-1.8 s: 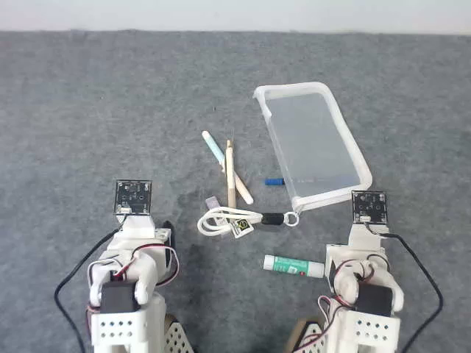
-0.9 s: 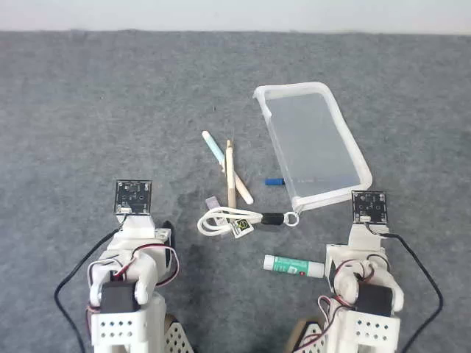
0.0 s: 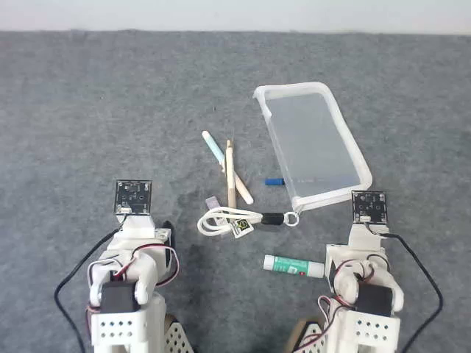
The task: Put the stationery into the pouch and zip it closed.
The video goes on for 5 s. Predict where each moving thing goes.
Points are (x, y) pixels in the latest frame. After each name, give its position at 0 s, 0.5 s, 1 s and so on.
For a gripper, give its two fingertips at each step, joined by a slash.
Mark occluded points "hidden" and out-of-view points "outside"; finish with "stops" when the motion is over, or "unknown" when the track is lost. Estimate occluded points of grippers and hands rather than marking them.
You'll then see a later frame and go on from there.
left gripper: (162, 222)/(167, 221) (162, 222)/(167, 221) (162, 222)/(167, 221) (163, 222)/(168, 221) (164, 221)/(169, 220) (165, 215)/(170, 214) (166, 207)/(171, 207) stops
right gripper: (352, 238)/(358, 238) (352, 238)/(358, 238) (352, 238)/(358, 238) (352, 238)/(358, 238) (351, 237)/(356, 237) (341, 230)/(346, 228) (323, 207)/(333, 206) (289, 203)/(316, 202) (270, 202)/(311, 201) (275, 208)/(309, 204) (287, 200)/(299, 198)

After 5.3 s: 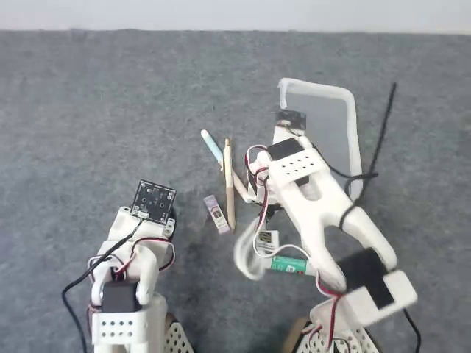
translucent zipper pouch: (319, 144) (319, 146) (317, 148) (312, 152) (299, 160) (291, 161) (287, 159) (293, 159) stops
left gripper: (166, 207)/(171, 207) (164, 204)/(185, 207) (144, 183)/(197, 187) (185, 175)/(243, 197) (204, 170)/(254, 199) (208, 168)/(249, 196) (206, 169)/(245, 192) (197, 170)/(242, 187) (202, 175)/(247, 194) (202, 179)/(248, 200) (205, 186)/(249, 208)
right gripper: (288, 193)/(294, 192) (284, 186)/(290, 183) (276, 176)/(282, 172) (266, 174)/(272, 170) (253, 184)/(259, 180) (247, 192)/(253, 187) (247, 196)/(253, 192) (250, 202)/(256, 197) stops

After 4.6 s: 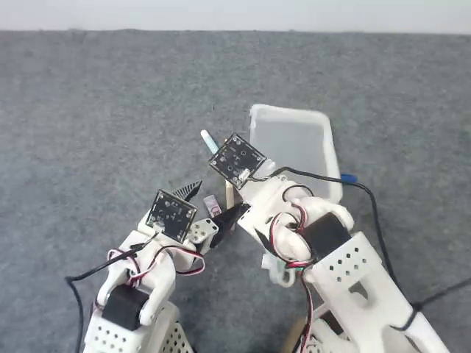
translucent zipper pouch: (293, 157) (292, 159) (291, 162) (290, 165) (278, 162) (255, 161) (241, 158) (230, 154) stops
left gripper: (202, 180)/(248, 201) (206, 188)/(249, 209) (212, 191)/(250, 215) (217, 188)/(250, 215) (218, 189)/(229, 200) (199, 179)/(203, 186) (186, 174)/(189, 181) (175, 171)/(179, 176) stops
right gripper: (248, 202)/(255, 198) (250, 205)/(256, 201) (250, 208)/(256, 203) (246, 211)/(252, 206) (245, 214)/(263, 199) (256, 208)/(287, 182) (232, 218)/(263, 190) (199, 233)/(225, 204) (196, 227)/(216, 206) (193, 220)/(206, 207) (202, 216)/(210, 208)

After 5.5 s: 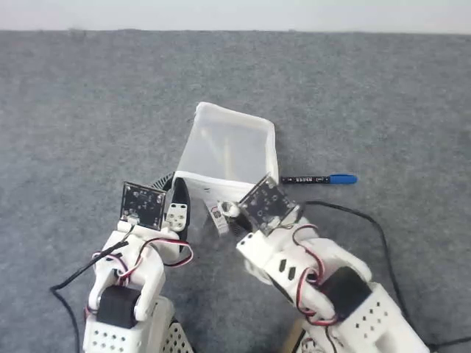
translucent zipper pouch: (227, 153) (229, 155) (233, 159) (236, 172) (241, 180) (224, 176) (202, 171) (180, 165) stops
left gripper: (175, 172)/(179, 177) (175, 171)/(179, 175) (173, 171)/(184, 177) (179, 174)/(206, 182) (184, 176)/(195, 182) (169, 174)/(175, 179) (148, 172)/(155, 176) (128, 169)/(135, 173) stops
right gripper: (229, 216)/(235, 210) (263, 208)/(269, 204) (276, 212)/(283, 207) (266, 223)/(273, 217) (267, 231)/(279, 219) (282, 217)/(301, 208) (300, 197)/(327, 195) (318, 177)/(352, 181) (328, 171)/(356, 188) (332, 171)/(353, 189) (331, 171)/(346, 183)

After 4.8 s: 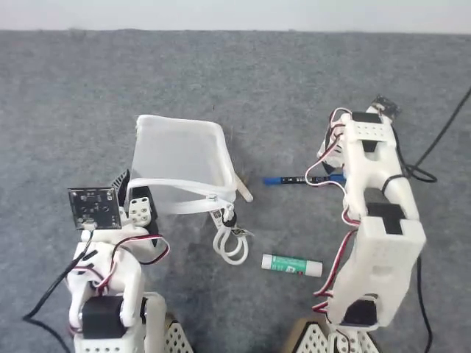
blue and black marker: (311, 180) (315, 188) (312, 199) (307, 213) (301, 232) (293, 243) (289, 234) (281, 216) (239, 195) (222, 209) (205, 223)
right gripper: (330, 171)/(349, 187) (334, 170)/(343, 177) (326, 174)/(336, 179) (310, 183)/(320, 185) (297, 196)/(307, 196) (287, 203)/(297, 201) (283, 192)/(296, 190) (276, 179)/(292, 175) (238, 171)/(258, 160) (207, 185)/(222, 173) (176, 200)/(187, 187)

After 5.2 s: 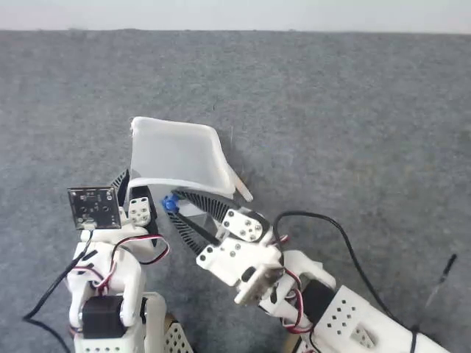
translucent zipper pouch: (177, 166) (178, 166) (180, 166) (180, 166) (180, 166) (169, 165) (152, 162) (152, 162) (155, 162) (158, 162) (160, 162)
blue and black marker: (199, 229) (202, 223) (191, 179) (189, 165) (189, 165) (180, 164) (166, 163) (166, 163) (168, 163) (171, 163) (172, 163)
left gripper: (128, 169)/(135, 173) (128, 169)/(135, 173) (128, 169)/(135, 173) (128, 169)/(135, 173) (128, 169)/(135, 173) (117, 170)/(124, 173) (98, 171)/(105, 172) (98, 171)/(105, 172) (100, 170)/(108, 172) (103, 169)/(111, 171) (105, 168)/(113, 171)
right gripper: (163, 206)/(173, 192) (175, 201)/(186, 188) (179, 199)/(194, 176) (188, 196)/(203, 175) (223, 204)/(242, 183) (246, 227)/(268, 205) (260, 259)/(286, 236) (277, 273)/(294, 252) (277, 268)/(292, 250) (277, 264)/(290, 249) (277, 260)/(288, 249)

